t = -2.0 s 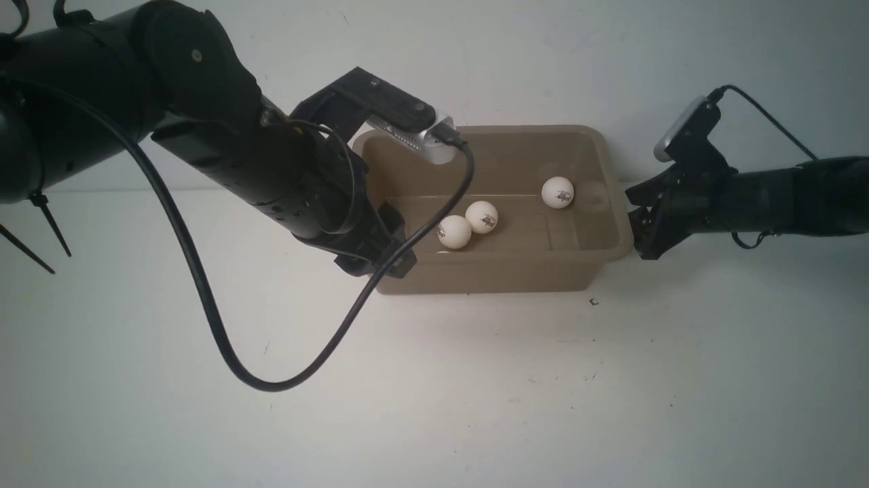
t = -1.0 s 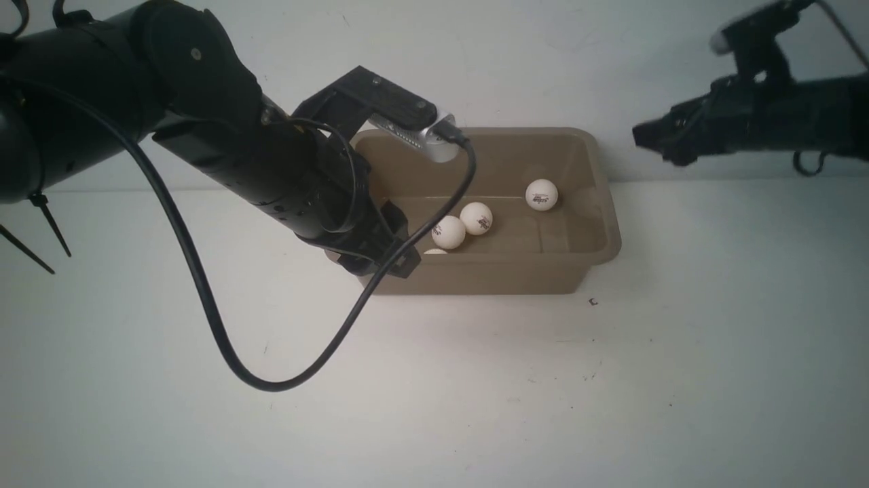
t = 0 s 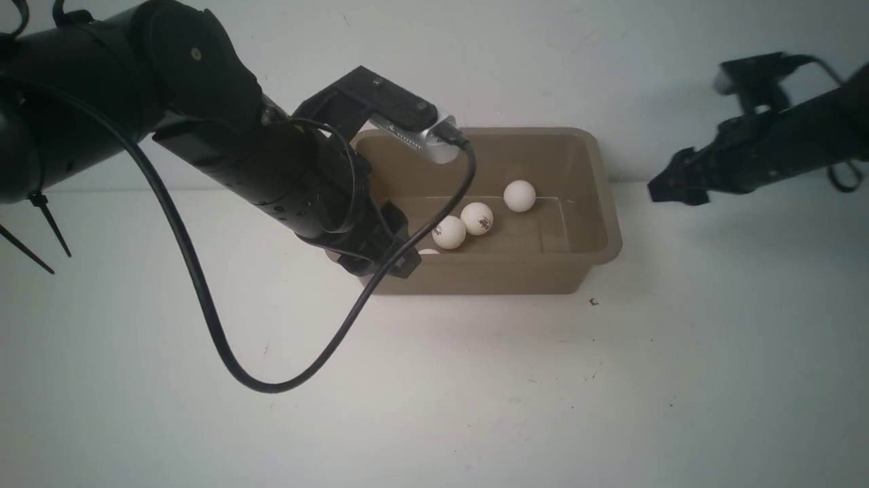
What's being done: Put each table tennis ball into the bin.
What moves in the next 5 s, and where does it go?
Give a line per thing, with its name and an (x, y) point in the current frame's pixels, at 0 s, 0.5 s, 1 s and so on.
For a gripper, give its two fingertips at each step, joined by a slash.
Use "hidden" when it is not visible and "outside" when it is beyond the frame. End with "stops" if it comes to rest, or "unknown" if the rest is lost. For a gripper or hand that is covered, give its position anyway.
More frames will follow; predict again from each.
brown plastic bin: (472, 210) (472, 210) (463, 210) (452, 211) stops
white table tennis ball: (520, 197) (504, 199) (494, 199) (489, 202) stops
white table tennis ball: hidden hidden hidden hidden (585, 142) (536, 191) (528, 221) stops
robot's left gripper: (384, 244)/(413, 267) (384, 244)/(413, 267) (384, 244)/(413, 267) (384, 244)/(413, 267) (384, 244)/(413, 268) (383, 241)/(411, 266) (390, 231)/(419, 255) (405, 206)/(436, 227) (406, 204)/(436, 227) (416, 201)/(445, 223) (442, 185)/(471, 208)
robot's right gripper: (653, 191)/(685, 182) (609, 202)/(634, 191) (588, 216)/(610, 204) (583, 216)/(598, 206) (618, 158)/(633, 146) (523, 180)/(539, 167) (630, 13)/outside outside outside outside outside

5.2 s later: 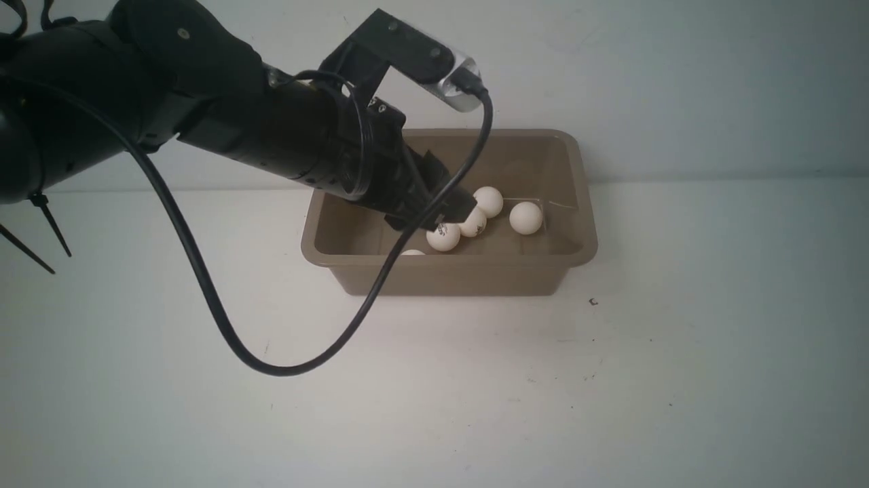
robot's left gripper: (442, 185)/(471, 209) (447, 193)/(475, 216) (454, 200)/(481, 223) (464, 193)/(492, 216) (468, 196)/(495, 220) (479, 190)/(505, 214) (481, 190)/(507, 213) (486, 195)/(512, 218) (492, 186)/(518, 209) (499, 165)/(527, 185) (510, 137)/(541, 150)
robot's right gripper: outside outside outside outside (824, 451)/outside outside/(848, 471) (852, 431)/outside (856, 462)/outside outside stops

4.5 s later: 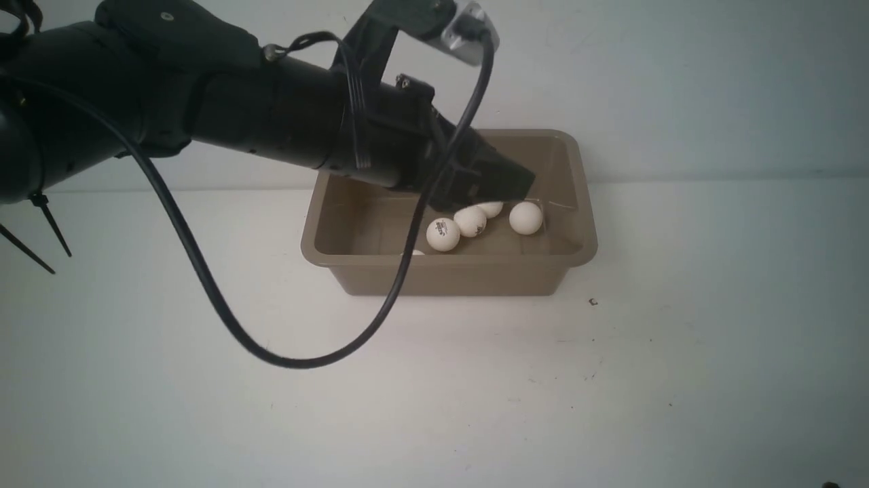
robot's left gripper: (499, 165)/(527, 185) (510, 137)/(541, 150) (391, 22)/(430, 29) (125, 7)/(179, 23) (153, 215)/(202, 238) outside/(50, 443) outside stops

